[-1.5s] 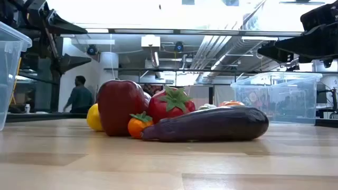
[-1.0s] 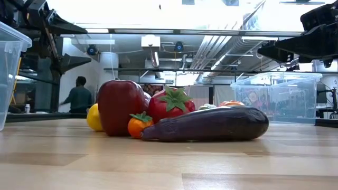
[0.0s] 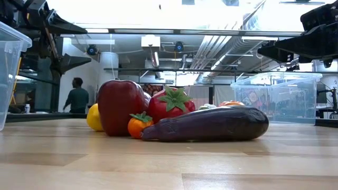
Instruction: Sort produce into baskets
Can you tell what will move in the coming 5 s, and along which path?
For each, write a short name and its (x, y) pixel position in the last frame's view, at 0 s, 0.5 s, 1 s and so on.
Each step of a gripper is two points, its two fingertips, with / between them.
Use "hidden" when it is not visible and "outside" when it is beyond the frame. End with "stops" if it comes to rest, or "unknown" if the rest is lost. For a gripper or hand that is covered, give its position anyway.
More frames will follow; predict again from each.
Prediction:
robot's right gripper: (273, 48)/(258, 54) (273, 48)/(258, 54) (273, 48)/(258, 54) (273, 48)/(258, 54) (273, 48)/(258, 54) outside/(261, 25) outside (211, 47)/(219, 55) (213, 88)/(231, 89) (230, 101)/(234, 98) (233, 111)/(231, 110)

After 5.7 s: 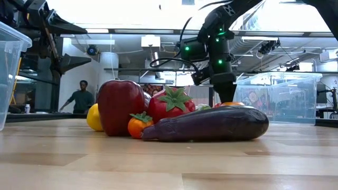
red-orange tomato: (226, 111) (226, 111) (233, 77) (242, 54) (255, 77) (267, 99) (276, 112) stops
round orange fruit: (233, 114) (233, 114) (233, 114) (233, 114) (233, 114) (233, 114) (233, 114) (233, 114) (233, 114) (240, 114) (248, 115)
robot's right gripper: (228, 117)/(227, 114) (229, 113)/(228, 110) (203, 71)/(205, 71) (253, 53)/(261, 52) (270, 64)/(286, 61) (268, 65)/(284, 62) (245, 41)/(264, 49) (236, 47)/(265, 63) (219, 89)/(256, 101) (222, 111)/(258, 115) (230, 113)/(265, 114)

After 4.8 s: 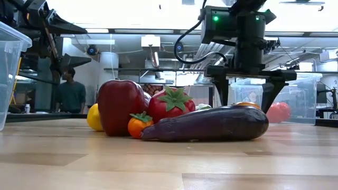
round orange fruit: (246, 115) (250, 115) (260, 116) (266, 81) (272, 46) (272, 51) (281, 76) (284, 98) (281, 111) stops
robot's right gripper: (226, 112)/(262, 114) (233, 114)/(268, 114) (241, 125)/(276, 124) (219, 73)/(236, 79) (262, 54)/(280, 51) (262, 59)/(280, 56) (265, 60)/(282, 55) (251, 61)/(272, 60) (211, 44)/(234, 56) (202, 88)/(233, 94) (199, 110)/(229, 114)

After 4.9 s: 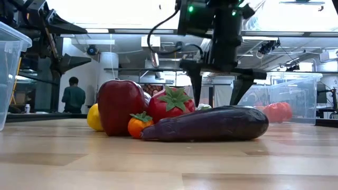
light green cucumber: (205, 114) (206, 114) (211, 114) (232, 105) (258, 54) (273, 54) (268, 93) (264, 104) (261, 107) stops
orange carrot bundle: hidden hidden hidden (291, 128) (309, 131) (313, 131) stops
purple eggplant: (209, 125) (209, 125) (212, 125) (226, 126) (228, 126) stops
robot's right gripper: (199, 107)/(230, 111) (199, 111)/(230, 114) (196, 121)/(228, 124) (223, 120)/(233, 119) (239, 44)/(245, 46) (264, 50)/(273, 49) (249, 56)/(265, 55) (201, 31)/(213, 47) (182, 102)/(207, 109) (180, 121)/(205, 126) (189, 88)/(197, 92)

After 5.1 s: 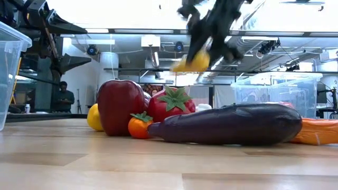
yellow corn cob: (192, 62) (244, 54) (275, 83) (280, 103) (277, 102) (275, 102) stops
white garlic bulb: (204, 111) (204, 111) (204, 111) (204, 111) (204, 111) (204, 111) (204, 111) (205, 111) (207, 112) hidden (211, 112)
robot's right gripper: (192, 64)/(199, 69) (265, 52)/(273, 51) (264, 65)/(277, 62) (215, 50)/(228, 58) (202, 96)/(220, 99) (199, 101)/(215, 103) (167, 77)/(184, 90) (166, 106)/(185, 115) (163, 113)/(182, 122) (171, 118)/(191, 125) (178, 89)/(186, 92)

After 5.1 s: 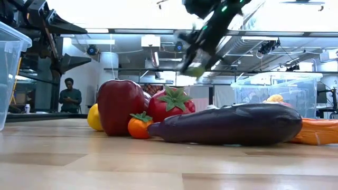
dark green vegetable: (192, 70) (267, 53) (273, 96) (262, 99) (258, 101) stops
orange carrot bundle: (313, 131) (313, 131) (313, 131) (313, 131) (313, 131) (313, 131) (303, 122) (275, 86) (250, 50) (257, 62) (255, 65)
robot's right gripper: (186, 72)/(194, 76) (264, 59)/(272, 58) (262, 71)/(280, 72) (216, 19)/(225, 40) (324, 44)/(299, 70) outside/(307, 119) (327, 144)/(297, 134) (256, 73)/(255, 73) (263, 54)/(264, 54) (268, 64)/(268, 64) (261, 67)/(266, 68)

